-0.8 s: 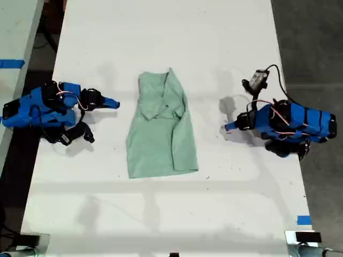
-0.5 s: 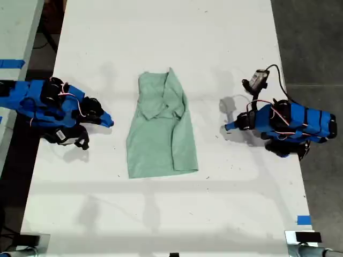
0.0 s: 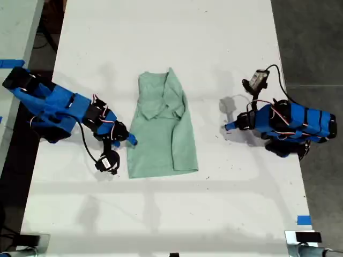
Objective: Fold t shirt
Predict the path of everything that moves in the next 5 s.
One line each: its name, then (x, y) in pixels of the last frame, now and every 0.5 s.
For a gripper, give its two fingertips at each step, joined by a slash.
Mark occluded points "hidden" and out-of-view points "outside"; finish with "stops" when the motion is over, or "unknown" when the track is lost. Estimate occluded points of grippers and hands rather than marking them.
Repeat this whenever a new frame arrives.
robot's left gripper: (126, 147)/(137, 146) (128, 149)/(131, 148) (130, 148)/(130, 148) (130, 145)/(130, 145) (157, 135)/(157, 135) (164, 135)/(172, 136) (132, 96)/(133, 95) (118, 115)/(118, 115) (119, 109)/(119, 109) stops

